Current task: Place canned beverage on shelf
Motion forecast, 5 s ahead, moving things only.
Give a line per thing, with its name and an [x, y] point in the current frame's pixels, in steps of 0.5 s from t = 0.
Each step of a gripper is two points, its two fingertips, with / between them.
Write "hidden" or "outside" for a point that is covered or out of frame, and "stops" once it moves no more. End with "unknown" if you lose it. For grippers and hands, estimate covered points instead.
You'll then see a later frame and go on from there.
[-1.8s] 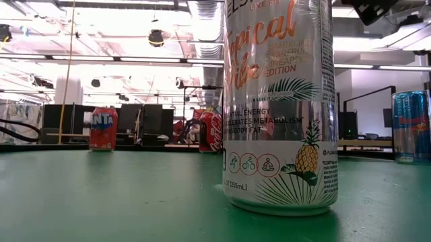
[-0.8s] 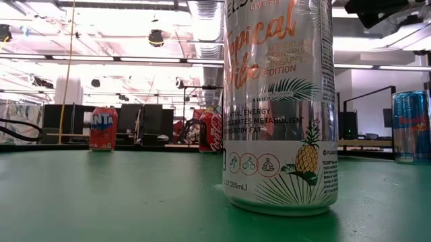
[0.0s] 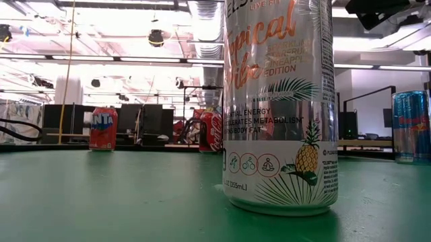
robot's right gripper: [353, 8]/[352, 9] [353, 8]/[352, 9] [354, 10]/[353, 11] [352, 2]/[351, 3] outside outside stops

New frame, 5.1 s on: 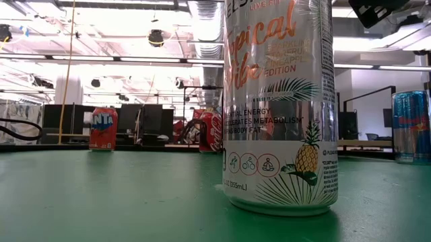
silver and blue Red Bull can: hidden hidden hidden hidden hidden hidden [169, 72] [167, 90] [154, 105] [155, 110] [161, 111]
robot's left gripper: outside outside outside outside outside [97, 42]/[99, 28] [166, 59]/[174, 46] [162, 76]/[170, 67] [157, 87]/[164, 80] [157, 93]/[165, 85] [162, 94]/[170, 86]
robot's right gripper: outside outside outside outside outside outside [330, 6]/[329, 7] [265, 25]/[265, 25] [262, 19]/[262, 20] [265, 16]/[264, 16] [265, 16]/[264, 16]

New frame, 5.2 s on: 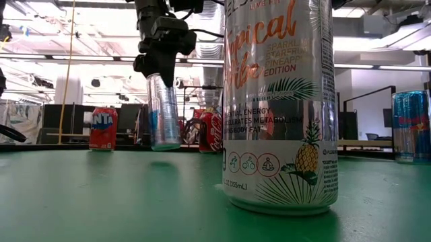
silver and blue Red Bull can: [164, 112] [164, 111] [170, 116] [174, 121] [174, 121] [174, 121] [174, 121] [174, 121] [174, 121] [173, 121] [168, 121]
robot's left gripper: [163, 95]/[172, 87] [163, 94]/[172, 86] [165, 95]/[176, 84] [163, 52]/[169, 37] [149, 20]/[145, 1] [123, 57]/[107, 39] [118, 73]/[102, 57] [115, 93]/[101, 82] stops
robot's right gripper: [265, 17]/[265, 17] [265, 17]/[265, 17] [265, 18]/[265, 18] [264, 17]/[264, 17] [229, 17]/[229, 18] [188, 41]/[189, 44] [162, 46]/[172, 60] [168, 56]/[187, 68] [156, 71]/[181, 82] [158, 78]/[183, 88] [161, 83]/[177, 88]

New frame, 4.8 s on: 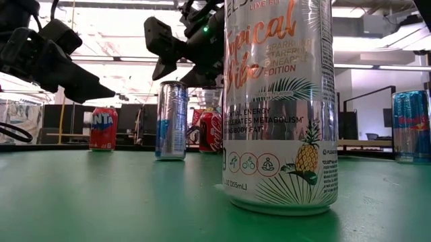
silver and blue Red Bull can: [172, 121] [164, 120] [164, 120] [164, 120] [164, 120] [164, 120] [181, 112] [220, 86] hidden hidden hidden
robot's right gripper: [157, 82]/[180, 91] [176, 61]/[176, 61] [198, 48]/[199, 49] [167, 57]/[188, 69] [151, 71]/[178, 83] [149, 89]/[177, 98] [158, 82]/[177, 89] [245, 45]/[249, 57] [280, 63]/[284, 68] [288, 83]/[295, 85] [294, 91]/[301, 94]

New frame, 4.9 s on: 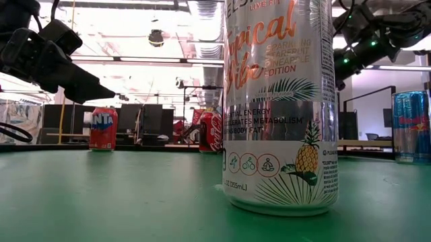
robot's right gripper: [294, 91]/[301, 94] [293, 91]/[302, 94] [294, 64]/[309, 70] [291, 81]/[309, 82] [293, 88]/[312, 88] [296, 100]/[315, 100] [295, 99]/[310, 99] [295, 95]/[306, 97] [298, 97]/[305, 100] [298, 98]/[307, 101] [296, 83]/[310, 91]

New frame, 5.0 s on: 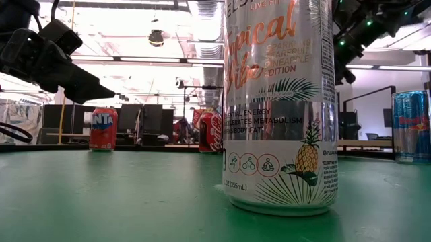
robot's right gripper: [296, 83]/[310, 91] [296, 79]/[315, 83] [291, 85]/[313, 87] [290, 96]/[311, 97] [295, 96]/[310, 96] [296, 92]/[309, 93] [294, 96]/[303, 97] [294, 97]/[302, 98] [294, 100]/[304, 100] [298, 85]/[307, 87] [301, 69]/[304, 75]

